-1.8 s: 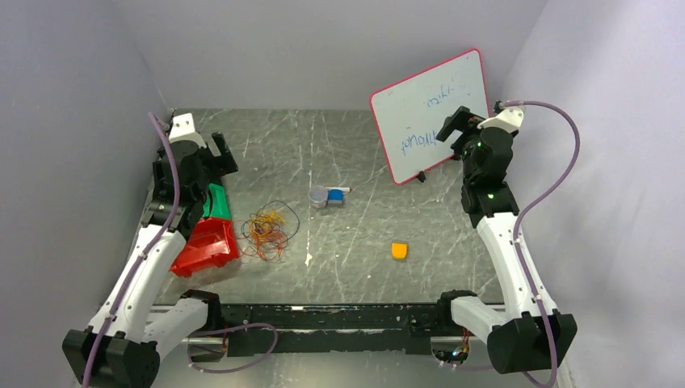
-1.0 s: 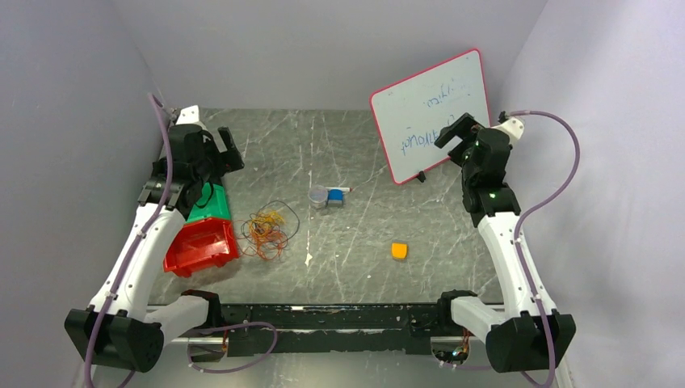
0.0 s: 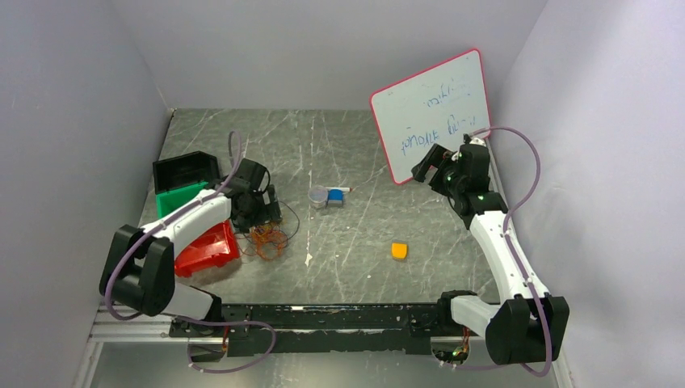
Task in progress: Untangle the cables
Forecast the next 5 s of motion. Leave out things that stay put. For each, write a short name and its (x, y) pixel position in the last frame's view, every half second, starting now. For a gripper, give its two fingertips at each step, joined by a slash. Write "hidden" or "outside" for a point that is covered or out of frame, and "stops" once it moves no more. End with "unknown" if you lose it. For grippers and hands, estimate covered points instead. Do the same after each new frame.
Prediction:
red, green and black bin set: (194, 212) (194, 212) (194, 212) (194, 212) (194, 212) (194, 212) (194, 212) (194, 212) (191, 212) (187, 208) (218, 187)
short orange cable: (254, 241) (250, 240) (247, 240) (247, 240) (247, 240) (247, 240) (247, 240) (247, 240) (245, 242) (240, 247) (240, 247)
long orange cable: (268, 240) (311, 246) (338, 249) stops
orange cable: (268, 244) (310, 249) (338, 251) stops
yellow cable: (264, 227) hidden hidden (317, 226) stops
dark purple cable: (272, 223) (302, 229) (322, 233) stops
robot's left gripper: (251, 231)/(279, 223) (289, 237)/(301, 237) (323, 236)/(347, 241) (261, 216)/(287, 211) (223, 223)/(249, 210) (178, 186)/(191, 160) (191, 188)/(189, 163) (194, 193)/(190, 172) (195, 196)/(195, 186) (200, 193)/(202, 186) (241, 174)/(247, 169)

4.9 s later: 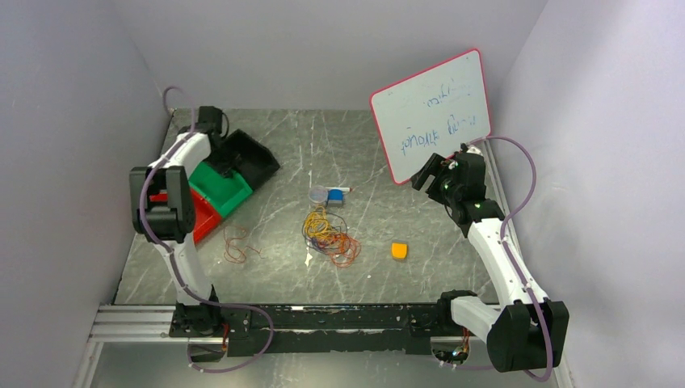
red, green and black bin set: (214, 188) (250, 186) (276, 183) stops
short orange cable: (240, 247) (240, 247) (240, 247) (240, 247) (240, 247) (240, 247) (240, 247) (239, 248) (235, 247) hidden (270, 184)
robot's left gripper: (235, 176)/(240, 170) (274, 177)/(281, 173) (299, 180)/(306, 177) (285, 175)/(302, 168) (241, 216)/(259, 206) (232, 242)/(249, 229) (234, 248)/(248, 239) (239, 253)/(249, 247) (244, 249)/(244, 249) (243, 203)/(243, 203) (258, 175)/(259, 175)
robot's right gripper: (412, 178)/(434, 189) (412, 179)/(434, 190) (413, 179)/(435, 191) (414, 179)/(436, 190) (412, 178)/(434, 189) (410, 180)/(432, 191) (410, 181)/(432, 191) (409, 181)/(431, 192) (409, 181)/(431, 191) (412, 172)/(434, 182) (401, 171)/(422, 177)

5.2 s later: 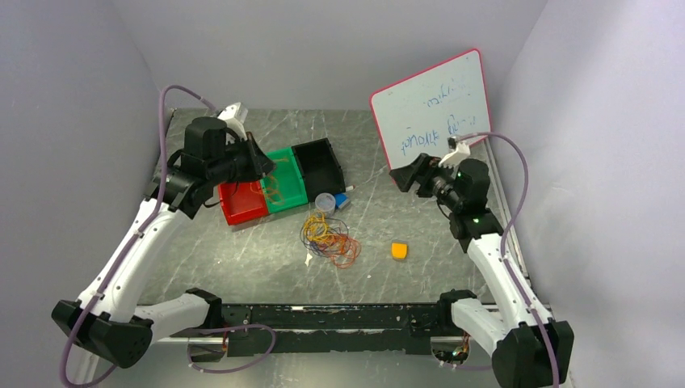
short orange cable: (270, 184) (304, 181) (319, 185) (320, 182) (325, 171) (359, 177) (343, 174) (344, 171) (322, 167) stops
robot's left gripper: (276, 166)/(276, 166) (306, 166)/(306, 166) (320, 174)/(320, 174) (321, 175)/(321, 175) (301, 167)/(301, 167) (275, 155)/(275, 155) (287, 163)/(297, 165) (287, 160)/(300, 163) (239, 171)/(258, 169) (232, 187)/(251, 186) (234, 197)/(252, 196)
robot's right gripper: (391, 171)/(411, 173) (347, 169)/(365, 173) (320, 177)/(333, 180) (326, 179)/(326, 179) (356, 170)/(356, 170) (381, 174)/(381, 174) (371, 164)/(371, 164) (359, 158)/(359, 157) (347, 141)/(347, 141) (325, 137)/(325, 137) (315, 164)/(316, 164)

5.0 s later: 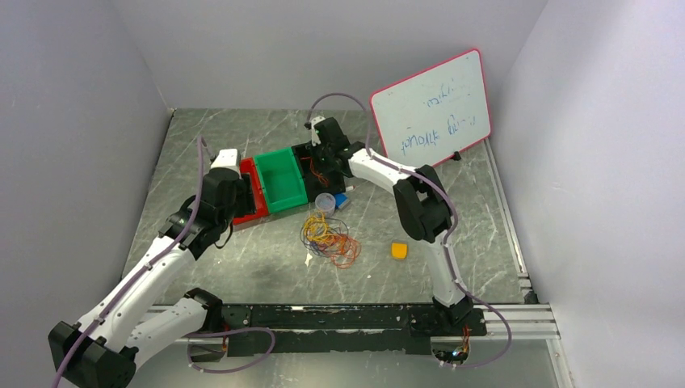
long orange cable: (340, 248) (340, 248) (340, 248) (340, 248) (340, 248) (340, 248) (341, 245) (347, 234) (358, 214) (375, 189) (409, 168)
robot's left gripper: (234, 198)/(252, 196) (234, 198)/(256, 197) (249, 199)/(270, 199) (279, 205)/(296, 205) (303, 212)/(319, 214) (309, 214)/(325, 216) (311, 228)/(326, 230) (314, 236)/(320, 237) stops
robot's right gripper: (316, 167)/(316, 167) (312, 161)/(324, 156) (323, 157)/(340, 149) (348, 206)/(363, 201) (348, 244)/(361, 236) (344, 244)/(354, 237) (347, 233)/(347, 233) (350, 177)/(350, 177) (394, 111)/(394, 111) (433, 61)/(434, 61) (513, 4)/(513, 4)

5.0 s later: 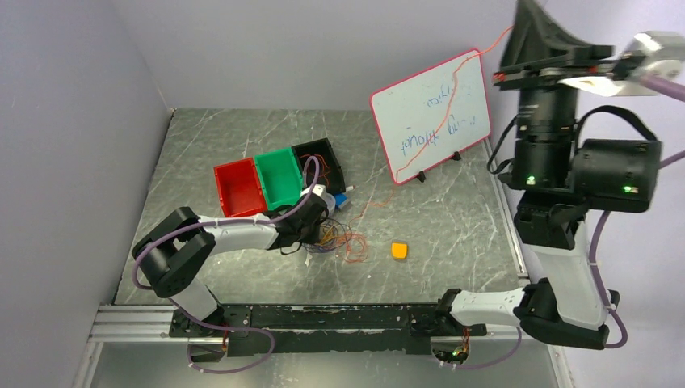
long orange cable: (412, 166) (422, 178) (399, 166) (418, 188) (400, 176) (400, 172) (389, 167) (383, 163) (385, 168) (379, 170) (368, 174)
orange cable: (349, 247) (348, 252) (336, 247) stops
yellow cable: (320, 234) (317, 235) (302, 237) (292, 241) stops
dark purple cable: (326, 236) (326, 236) (311, 238) (305, 239) stops
robot's left gripper: (317, 235)/(317, 235) (314, 236)/(314, 236) (296, 237)/(296, 237) (286, 219)/(304, 222) (310, 174)/(328, 185) (347, 153)/(362, 172) (370, 164)/(378, 189) (375, 171)/(381, 194) (377, 170)/(383, 192) (381, 189)/(382, 192) (373, 192)/(373, 192)
robot's right gripper: outside outside (451, 37)/(451, 37) (446, 63)/(446, 63) (441, 65)/(441, 65) (427, 59)/(427, 59) (423, 60)/(424, 60) (417, 61)/(417, 61) (414, 61)/(415, 61) (416, 63)/(416, 63) (423, 84)/(423, 84)

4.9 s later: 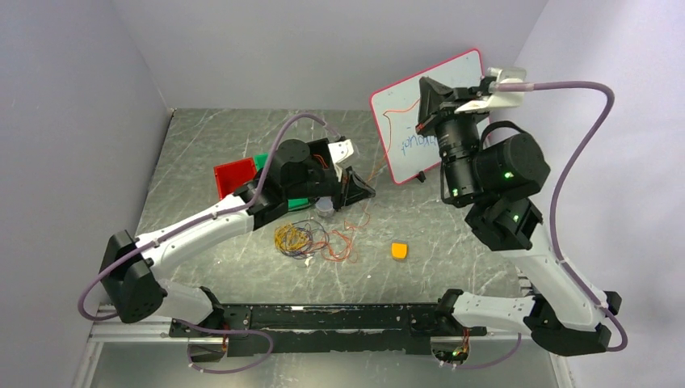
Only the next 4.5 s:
long orange cable: (372, 177) (337, 147) (316, 139) (314, 145) (314, 150) (315, 155) (315, 161) (315, 166) (316, 170) (317, 173)
robot's left gripper: (375, 194)/(375, 194) (335, 130)/(335, 130) (325, 106)/(325, 106) (328, 110)/(328, 110) (331, 112)/(331, 112) (329, 125)/(329, 126) (328, 139)/(328, 139) (325, 152)/(325, 152) (323, 161)/(324, 161) (322, 165)/(323, 165)
robot's right gripper: (424, 77)/(425, 77) (380, 151)/(382, 151) (350, 164)/(364, 161) (351, 174)/(365, 172) (353, 177)/(367, 174) (353, 177)/(368, 174) (353, 178)/(368, 175) (354, 181)/(369, 179) (361, 183)/(376, 181) (366, 185)/(381, 183)

